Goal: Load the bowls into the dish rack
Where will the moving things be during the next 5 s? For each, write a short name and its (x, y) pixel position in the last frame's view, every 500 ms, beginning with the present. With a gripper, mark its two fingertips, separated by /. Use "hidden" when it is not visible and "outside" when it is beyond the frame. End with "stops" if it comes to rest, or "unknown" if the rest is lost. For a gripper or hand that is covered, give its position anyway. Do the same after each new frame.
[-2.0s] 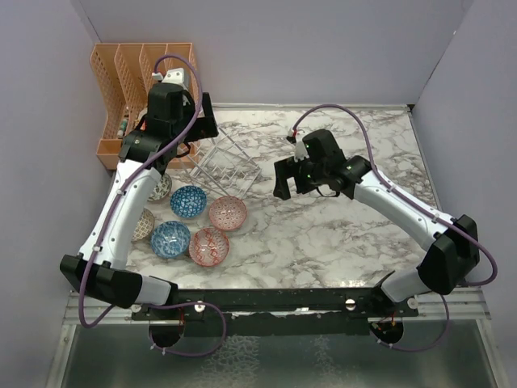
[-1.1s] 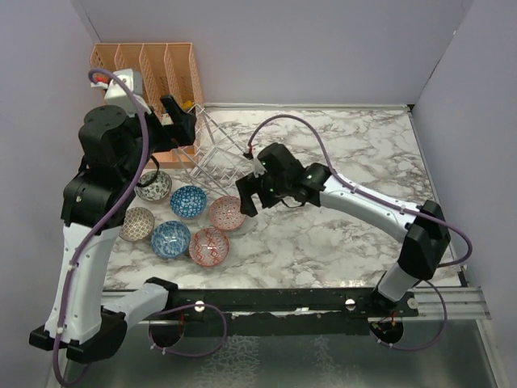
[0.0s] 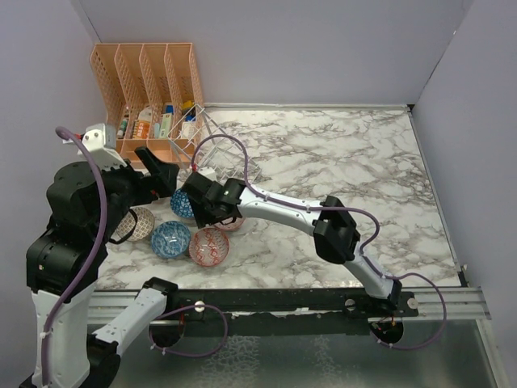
pink patterned bowl with dotted white outside: (228, 213) (228, 213) (228, 213) (232, 211) (246, 184) (235, 157) (238, 156) (233, 166) stops
robot's left gripper: (145, 171)/(177, 165) (151, 174)/(182, 166) (151, 175)/(181, 167) (149, 173)/(180, 167) (148, 168)/(181, 162) (155, 149)/(188, 146) (161, 149)/(194, 148) (162, 151)/(195, 151) stops
robot's right gripper: (202, 223)/(217, 217) (212, 220)/(225, 214) (213, 222)/(221, 218) (218, 218)/(220, 217) (231, 178)/(232, 178) (235, 148)/(235, 149) (243, 144)/(242, 145) (237, 156)/(237, 157) (239, 159)/(239, 160) (243, 164)/(240, 171) (246, 158)/(243, 167)

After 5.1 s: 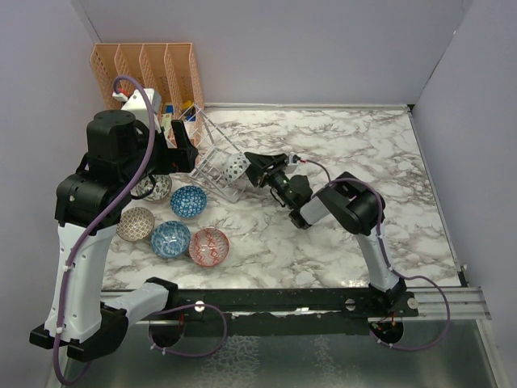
robot's left gripper: (164, 150)/(197, 150) (164, 150)/(197, 150) (164, 150)/(198, 149) (165, 150)/(198, 149) (164, 150)/(198, 149) (157, 147)/(193, 146) (147, 144)/(185, 142) (144, 151)/(182, 149) (138, 153)/(177, 151) (139, 158)/(177, 156) (138, 159)/(176, 157)
robot's right gripper: (245, 154)/(241, 164) (240, 155)/(237, 166) (238, 160)/(235, 171) (240, 167)/(238, 179) (248, 172)/(248, 186) (242, 171)/(259, 179) (199, 254)/(215, 233) (199, 275)/(210, 251) (204, 269)/(210, 257) (207, 269)/(212, 258) (207, 259)/(208, 257)

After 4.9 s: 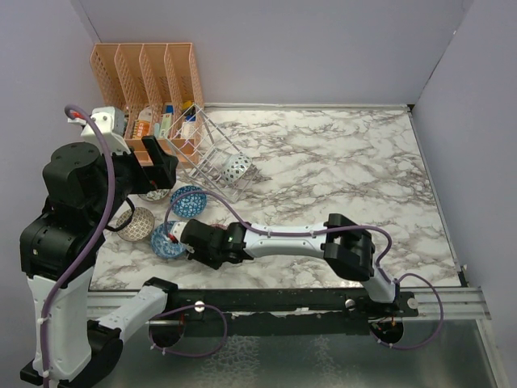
red patterned bowl with pale outside: (211, 243) (213, 240) (208, 172) (215, 148) (227, 138) (225, 150) (225, 155) (225, 158) stops
robot's left gripper: (138, 159)/(176, 157) (135, 158)/(174, 156) (135, 149)/(175, 149) (150, 145)/(188, 148) (157, 148)/(194, 152) stops
robot's right gripper: (208, 263)/(209, 261) (204, 254)/(205, 252) (206, 171)/(207, 171) (219, 140)/(219, 141) (232, 132)/(232, 133) (232, 140)/(231, 141) (230, 148)/(230, 149) (230, 149)/(229, 151) (229, 150)/(227, 155) (229, 152)/(228, 160) (229, 154)/(230, 165)

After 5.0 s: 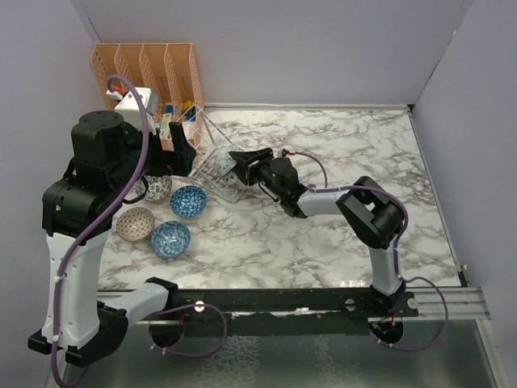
light blue bowl with dotted white outside: (170, 240) (170, 240) (170, 240) (170, 240) (170, 240) (170, 240) (176, 231) (184, 218) (191, 206) (198, 159) (212, 138)
robot's left gripper: (158, 147)/(195, 151) (158, 145)/(195, 149) (157, 142)/(194, 145) (142, 133)/(182, 133) (136, 139)/(175, 136) (135, 143)/(175, 140) (132, 145)/(172, 140) (133, 145)/(173, 141) (129, 140)/(169, 136) (130, 135)/(171, 132) (138, 133)/(178, 132)
robot's right gripper: (229, 154)/(230, 164) (234, 157)/(235, 169) (235, 162)/(243, 176) (186, 189)/(202, 184) (169, 263)/(176, 245) (175, 264)/(178, 246) (180, 261)/(181, 249) (180, 254)/(180, 253) (186, 233)/(186, 232) (201, 155)/(201, 155) (219, 129)/(219, 130)

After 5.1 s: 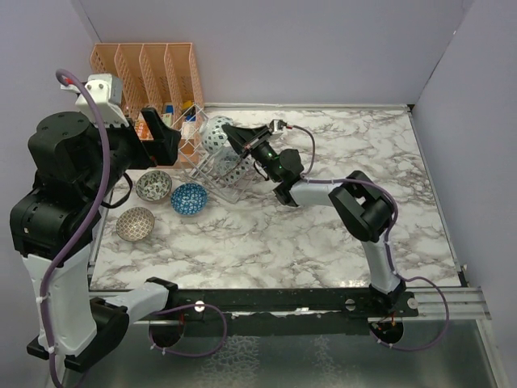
light blue bowl with dotted white outside: (216, 135) (221, 141) (218, 150) stops
robot's left gripper: (140, 132)/(179, 132) (146, 132)/(185, 133) (147, 132)/(186, 134) (148, 132)/(187, 134) (149, 131)/(188, 133) (151, 132)/(189, 133) (152, 131)/(190, 132) (149, 126)/(187, 126) (149, 131)/(187, 129) (153, 133)/(190, 129) (155, 133)/(192, 129)
robot's right gripper: (222, 127)/(222, 128) (228, 133)/(227, 134) (225, 139)/(225, 140) (227, 140)/(224, 145) (230, 141)/(228, 150) (233, 144)/(231, 156) (235, 146)/(233, 159) (208, 150)/(219, 156) (166, 226)/(176, 212) (179, 224)/(185, 209) (185, 226)/(189, 215)

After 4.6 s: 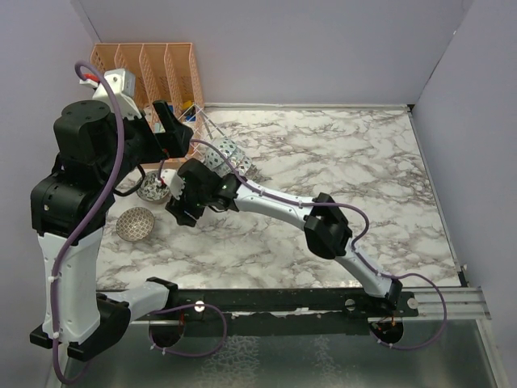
dark blue bowl with red-and-white outside: hidden hidden hidden (186, 202) (192, 183) (208, 148) (209, 137) (205, 136) (205, 141) (207, 142) (209, 143)
robot's left gripper: (154, 133)/(190, 129) (155, 133)/(192, 129) (155, 133)/(191, 130) (152, 130)/(189, 127) (144, 120)/(183, 117) (147, 109)/(185, 107) (155, 118)/(192, 117) (157, 119)/(194, 119) stops
robot's right gripper: (179, 224)/(184, 209) (185, 226)/(189, 215) (183, 213)/(183, 211) (170, 222)/(170, 221) (185, 187)/(186, 187) (209, 150)/(209, 150) (217, 125)/(217, 126) (207, 121)/(207, 123) (210, 126)/(210, 127) (213, 127)/(213, 129) (215, 129)/(214, 133)

